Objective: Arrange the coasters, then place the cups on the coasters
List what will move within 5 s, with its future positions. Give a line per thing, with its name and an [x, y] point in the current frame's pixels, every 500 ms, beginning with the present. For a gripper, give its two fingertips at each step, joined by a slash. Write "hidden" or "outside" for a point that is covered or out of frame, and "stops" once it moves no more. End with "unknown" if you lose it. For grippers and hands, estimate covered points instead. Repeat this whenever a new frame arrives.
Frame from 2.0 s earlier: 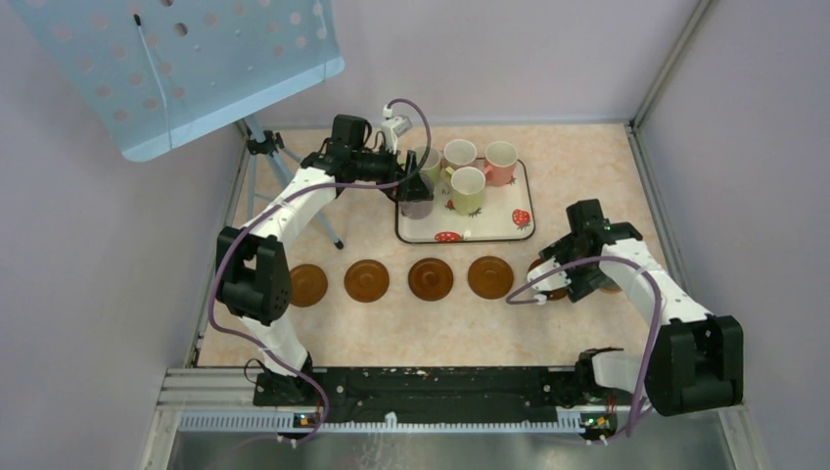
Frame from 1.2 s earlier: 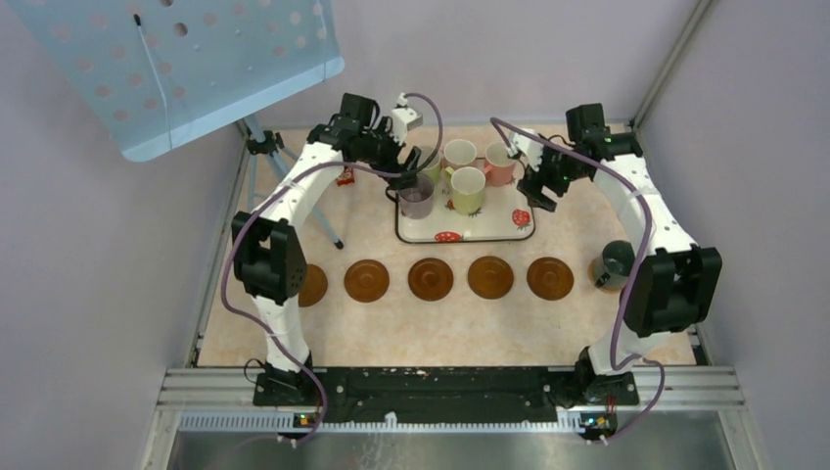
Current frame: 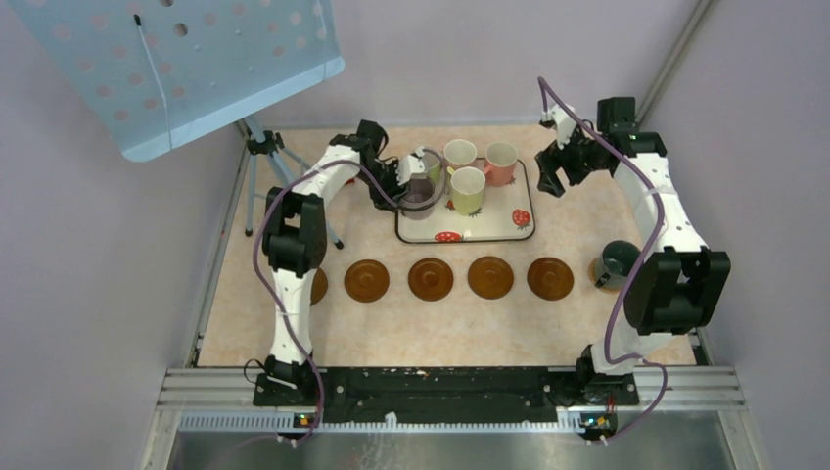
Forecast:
purple mug: [416, 197] [421, 200] [436, 198] [484, 208] [537, 246] [555, 265] stops
robot's left gripper: [395, 200]/[397, 211] [403, 218]/[405, 220] [403, 216]/[405, 217] [468, 239]/[471, 241] [517, 270]/[520, 272] [528, 286]/[531, 288] [535, 284]/[539, 287] [536, 291]/[540, 293] [539, 295]/[542, 297] [536, 290]/[552, 299] [530, 284]/[557, 300]
robot's right gripper: [540, 187]/[561, 166] [548, 176]/[572, 156] [553, 167]/[584, 154] [590, 134]/[624, 139] [615, 130]/[654, 144] [621, 125]/[661, 140] [618, 129]/[658, 144] [616, 135]/[656, 150] stops

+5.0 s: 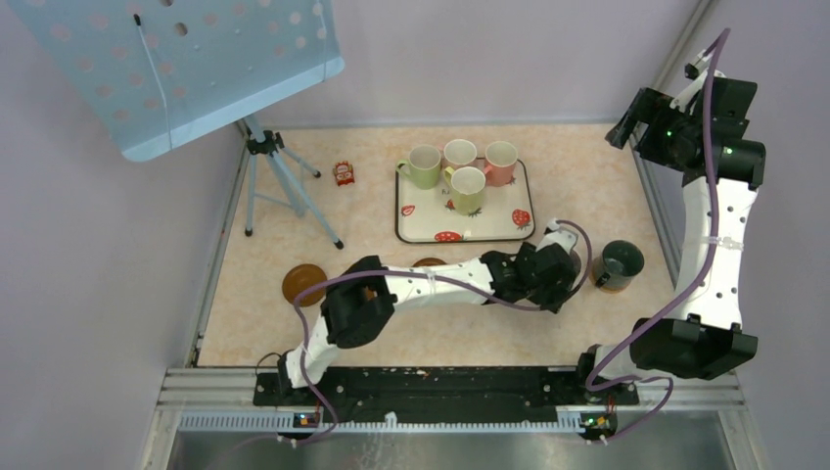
light green mug: [421, 168] hidden [421, 168] [421, 168] [421, 168] [422, 167] [416, 170] [431, 194] [459, 227] [490, 259] [494, 262]
robot's left gripper: [530, 282]/[559, 299] [508, 243]/[536, 267] [410, 174]/[433, 194] [378, 150]/[390, 174] [398, 157]/[402, 176] [406, 169]/[409, 177] [403, 180]/[404, 182] [401, 184]/[403, 185] [451, 259]/[454, 261] [474, 276]/[476, 277] [483, 278]/[486, 280]
robot's right gripper: [610, 136]/[650, 151] [601, 133]/[640, 146] [589, 135]/[624, 149] [577, 137]/[609, 145] [578, 137]/[610, 144] [578, 137]/[611, 144] [578, 138]/[611, 144] [585, 139]/[621, 148] [603, 143]/[643, 159] stops

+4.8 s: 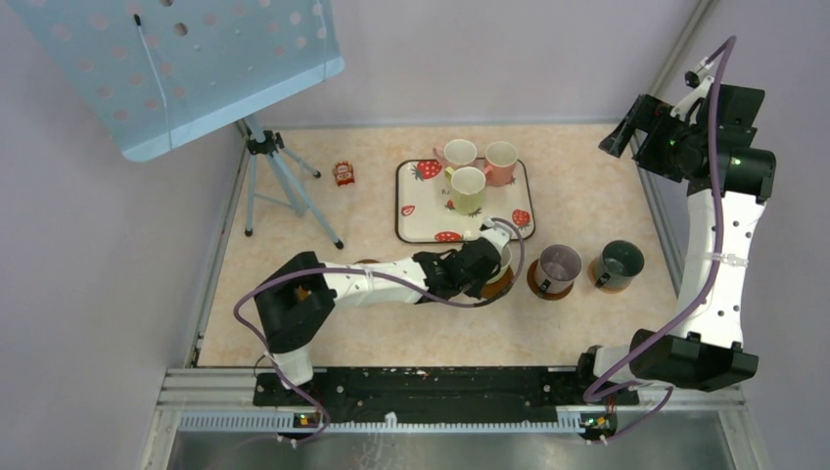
robot's left gripper: [479, 279]/[481, 280] [486, 283]/[489, 284] [484, 283]/[486, 284] [481, 281]/[489, 286] [476, 279]/[492, 289] [475, 282]/[484, 287] [477, 282]/[484, 287] [463, 272]/[491, 295] [430, 189]/[454, 210] [422, 164]/[428, 190] [437, 166]/[439, 188]
robot's right gripper: [604, 144]/[644, 161] [603, 144]/[643, 161] [602, 147]/[642, 163] [601, 148]/[640, 165] [600, 148]/[639, 165] [598, 148]/[636, 165] [597, 148]/[636, 164] [595, 151]/[633, 167] [595, 150]/[634, 161] [581, 151]/[616, 155] [580, 152]/[614, 157]

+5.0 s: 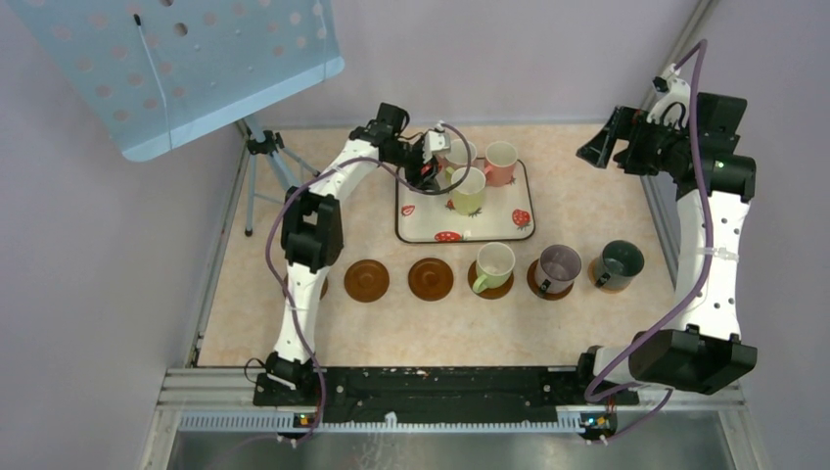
yellow-green mug: [467, 190] [467, 190] [469, 192] [471, 194] [476, 196] [467, 197] [436, 198] [425, 254] [427, 258] [428, 264] [429, 266]
robot's left gripper: [438, 167]/[440, 188] [448, 168]/[449, 188] [448, 180]/[447, 193] [453, 192]/[453, 202] [458, 197]/[458, 202] [450, 205]/[451, 207] [418, 211]/[421, 214] [408, 265]/[411, 268] [411, 268]/[414, 271] [414, 276]/[416, 278] [416, 275]/[418, 278]
robot's right gripper: [580, 151]/[615, 156] [582, 152]/[617, 157] [582, 152]/[617, 157] [581, 153]/[616, 158] [582, 153]/[616, 158] [580, 152]/[614, 158] [577, 158]/[610, 164] [574, 165]/[606, 172] stops

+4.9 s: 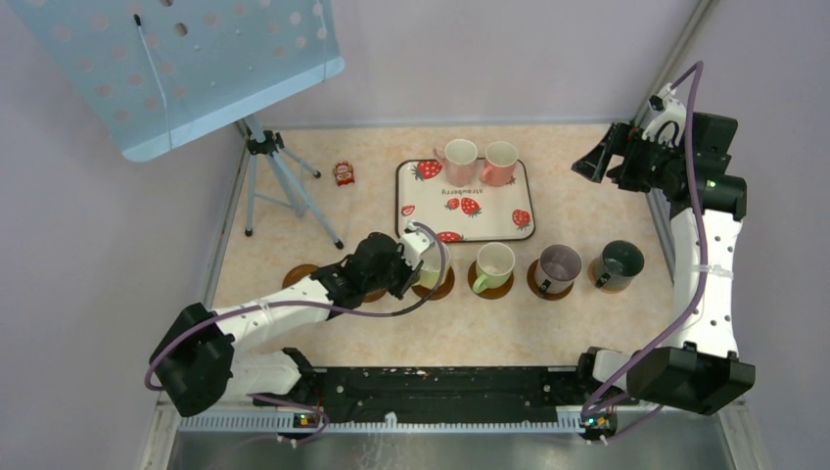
salmon pink mug: [499, 164] [499, 164] [499, 164] [499, 164] [499, 164] [499, 164] [499, 164] [499, 165] [497, 172] [471, 197] [458, 193]
robot's left gripper: [416, 275]/[418, 278] [412, 270]/[422, 281] [402, 270]/[420, 292] [425, 242]/[432, 281] [446, 168]/[459, 188] [459, 186]/[474, 199] [473, 177]/[487, 192] [480, 169]/[488, 178] [483, 177]/[485, 179] [450, 203]/[452, 205] [438, 199]/[439, 202]

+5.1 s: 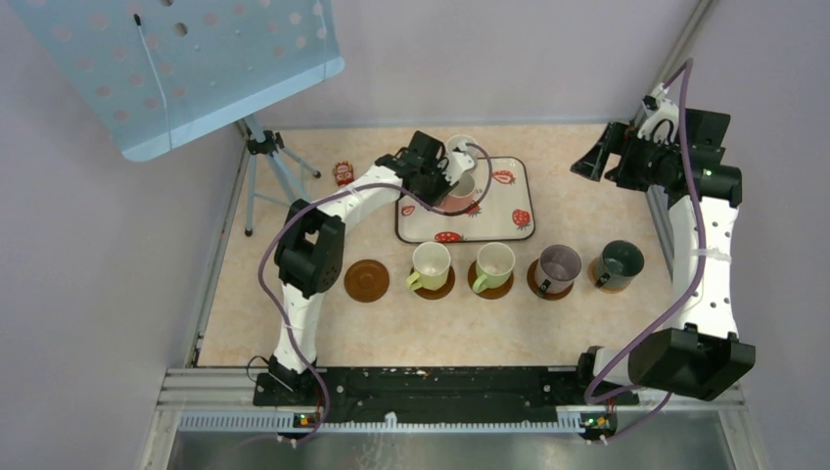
salmon pink mug: [456, 192] [456, 192] [446, 181] [432, 187] [436, 196] [440, 194] [442, 191] [436, 187] [401, 194] [378, 228] [362, 251]
robot's left gripper: [437, 200]/[439, 204] [431, 208]/[433, 210] [424, 199]/[426, 201] [413, 207]/[415, 209] [413, 199]/[421, 208] [418, 194]/[422, 200] [422, 196]/[426, 201] [420, 200]/[421, 202] [386, 207]/[387, 209] [347, 245]/[349, 247] [344, 272]/[346, 274]
robot's right gripper: [574, 167]/[606, 174] [575, 167]/[607, 174] [574, 167]/[605, 174] [572, 167]/[603, 173] [573, 167]/[603, 173] [572, 167]/[603, 174] [572, 167]/[603, 174] [572, 167]/[603, 174] [569, 161]/[598, 168] [549, 163]/[577, 167] [547, 167]/[575, 171]

